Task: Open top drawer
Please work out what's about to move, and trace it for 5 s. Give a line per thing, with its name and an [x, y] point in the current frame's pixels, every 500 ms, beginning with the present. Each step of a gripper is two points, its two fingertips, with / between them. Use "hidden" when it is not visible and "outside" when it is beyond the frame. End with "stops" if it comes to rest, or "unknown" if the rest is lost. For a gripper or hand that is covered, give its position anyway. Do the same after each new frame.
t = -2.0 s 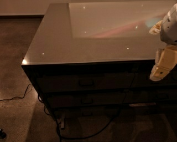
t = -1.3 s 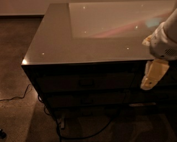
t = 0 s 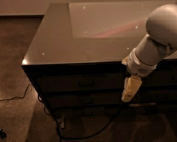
robot gripper with yellow fingers: [125, 100]/[123, 63] [120, 101]/[118, 65] [115, 101]/[111, 66] [110, 100]/[106, 67] [109, 101]/[105, 68] [108, 103]/[105, 71] [106, 102]/[103, 71] [103, 101]/[101, 71] [101, 101]/[100, 72] [100, 101]/[100, 72] [99, 101]/[97, 73]

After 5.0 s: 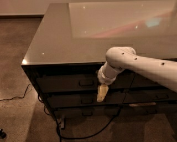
gray drawer with metal handle: [86, 81] [86, 81] [86, 81] [86, 83] [86, 86] [86, 89] [86, 90] [86, 92] [87, 93] stops
green snack bag: hidden hidden hidden [86, 68] [86, 70] [86, 73] [86, 75] [86, 76] [87, 78] stops
robot gripper with yellow fingers: [99, 101]/[97, 73] [98, 101]/[96, 73] [97, 100]/[96, 74] [97, 94]/[96, 80] [97, 94]/[97, 84] [98, 96]/[98, 87] [99, 98]/[98, 88] [103, 106]/[101, 86] [105, 114]/[101, 82] stops

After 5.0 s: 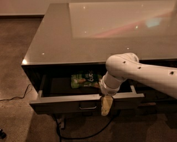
gray drawer with metal handle: [87, 94] [87, 94] [87, 94] [87, 95] [87, 99] [88, 102] [88, 103] [88, 101] [87, 97] stops
green snack bag: [87, 79] [87, 79] [87, 79] [87, 81] [87, 86] [87, 90] [87, 91] [87, 88] [87, 83] stops
robot gripper with yellow fingers: [104, 115]/[100, 82] [107, 118]/[101, 85] [109, 121]/[103, 89] [110, 121]/[105, 95] [110, 121]/[106, 102] [111, 121]/[107, 109] [111, 120]/[108, 111] [111, 122]/[107, 105] [114, 130]/[105, 93] [114, 128]/[106, 91] [115, 122]/[106, 85]

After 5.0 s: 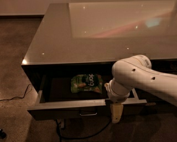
gray drawer with metal handle: [87, 97] [87, 97] [87, 95] [87, 92] stops
green snack bag: [87, 83] [87, 83] [87, 81] [86, 78] stops
robot gripper with yellow fingers: [115, 122]/[106, 85] [112, 112]/[106, 90] [111, 106]/[107, 93] [110, 103]/[108, 95] [109, 102]/[108, 96] [108, 97]/[106, 92] [107, 92]/[105, 88] [103, 93]/[101, 89] [99, 95]/[98, 91] [100, 93]/[98, 89] [101, 89]/[99, 86]

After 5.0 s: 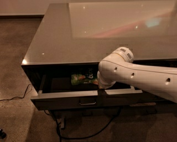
gray drawer with metal handle: [87, 91] [87, 91] [87, 92] [87, 95] [87, 98] [88, 101] [88, 104] [88, 105] [88, 106] stops
green snack bag: [86, 76] [86, 76] [86, 77] [87, 80] [87, 84] [87, 88] [87, 92] [87, 94] [87, 95] stops
robot gripper with yellow fingers: [101, 89]/[99, 86] [101, 92]/[99, 89] [101, 93]/[99, 90] [102, 96]/[100, 92] [103, 98]/[100, 95] [104, 102]/[101, 99] [106, 110]/[104, 107] [106, 113]/[104, 109] [107, 115]/[105, 111] [107, 115]/[105, 111] [107, 116]/[105, 110]

